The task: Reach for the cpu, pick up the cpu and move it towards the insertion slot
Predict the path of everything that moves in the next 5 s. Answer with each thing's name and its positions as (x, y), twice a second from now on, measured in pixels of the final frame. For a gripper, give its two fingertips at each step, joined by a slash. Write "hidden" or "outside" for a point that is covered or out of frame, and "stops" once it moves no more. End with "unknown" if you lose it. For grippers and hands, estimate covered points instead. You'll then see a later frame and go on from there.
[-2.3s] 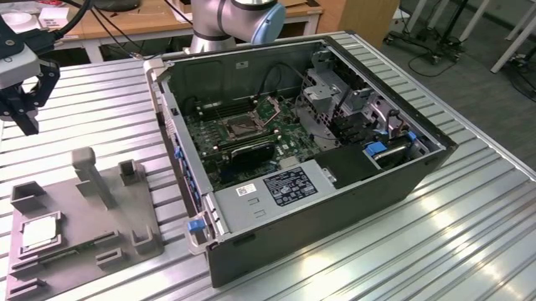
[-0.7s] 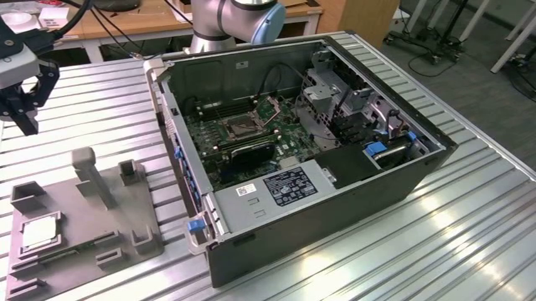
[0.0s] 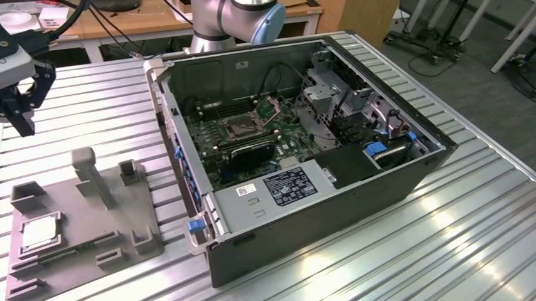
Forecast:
gripper: (32, 132)/(31, 132) (30, 135)/(30, 135) (28, 138)/(27, 138) (26, 138)/(26, 139) (26, 139)/(25, 139) (24, 139)/(23, 139) (21, 140)/(21, 140) (19, 141)/(18, 141) (17, 141)/(17, 141) stops

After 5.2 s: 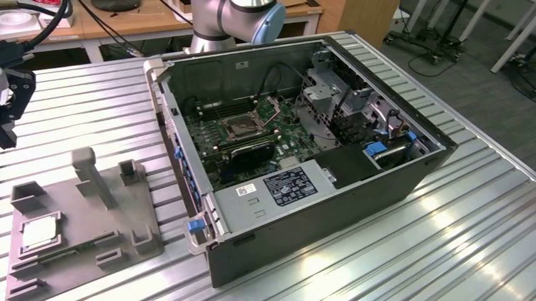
gripper: (14, 143)/(13, 143) (12, 144)/(12, 144) (12, 144)/(11, 144) (9, 146)/(8, 146) (6, 146)/(6, 146) (6, 146)/(6, 147) (5, 147)/(5, 147) (2, 153)/(1, 153) outside outside outside

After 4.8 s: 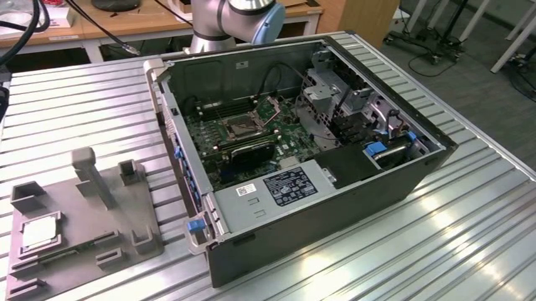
gripper: outside outside outside outside (1, 164)/outside (9, 165)/outside (13, 165)/outside (18, 167)/outside (23, 170)/outside (28, 173)/outside (31, 177)/outside

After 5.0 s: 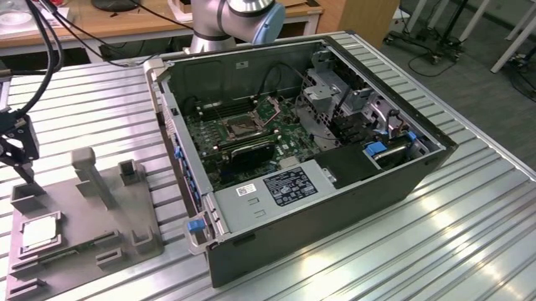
gripper: (31, 177)/outside (33, 180)/outside (34, 180)/outside (34, 181)/outside (36, 183)/outside (36, 184)/outside (37, 184)/outside (39, 186)/outside (42, 189)/outside (43, 194)/outside (45, 198)/(1, 211)

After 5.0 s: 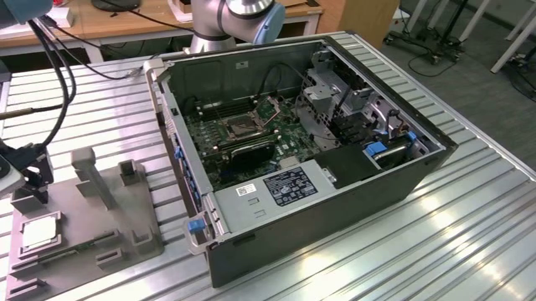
gripper: (45, 198)/(1, 211) (47, 200)/(3, 213) (47, 200)/(3, 213) (47, 200)/(3, 214) (53, 204)/(4, 218) (55, 207)/(7, 222) (56, 211)/(9, 226) (58, 215)/(12, 230) (61, 219)/(15, 234) (62, 222)/(17, 236) (64, 223)/(19, 238)

